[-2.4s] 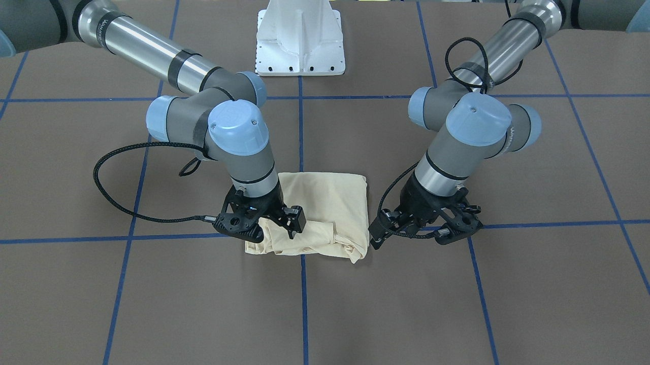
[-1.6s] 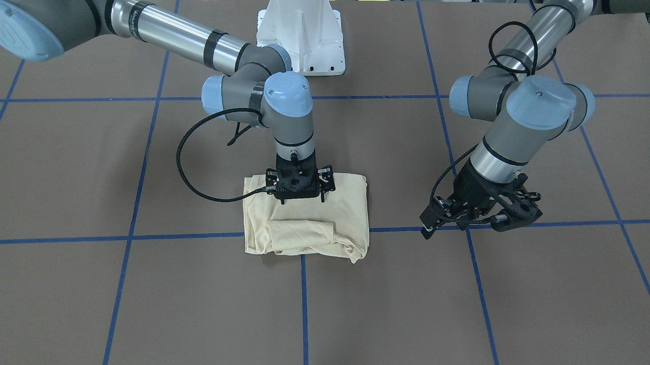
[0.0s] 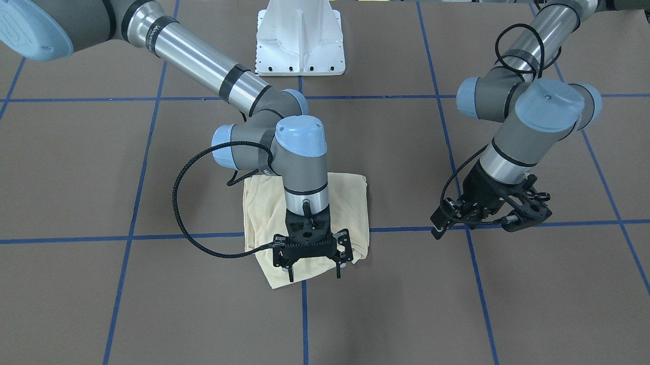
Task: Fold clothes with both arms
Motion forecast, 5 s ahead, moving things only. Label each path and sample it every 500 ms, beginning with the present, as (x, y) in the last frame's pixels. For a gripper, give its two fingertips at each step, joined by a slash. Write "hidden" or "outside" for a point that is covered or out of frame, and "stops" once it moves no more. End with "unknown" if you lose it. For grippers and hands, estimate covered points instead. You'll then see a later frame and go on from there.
robot's left gripper: (468, 228)/(436, 237) (494, 231)/(459, 236) (554, 214)/(514, 212) (643, 197)/(595, 190) outside outside outside outside stops
robot's right gripper: (335, 277)/(293, 280) (308, 267)/(264, 272) (193, 238)/(143, 243) (62, 204)/(6, 212) outside outside outside outside outside outside outside

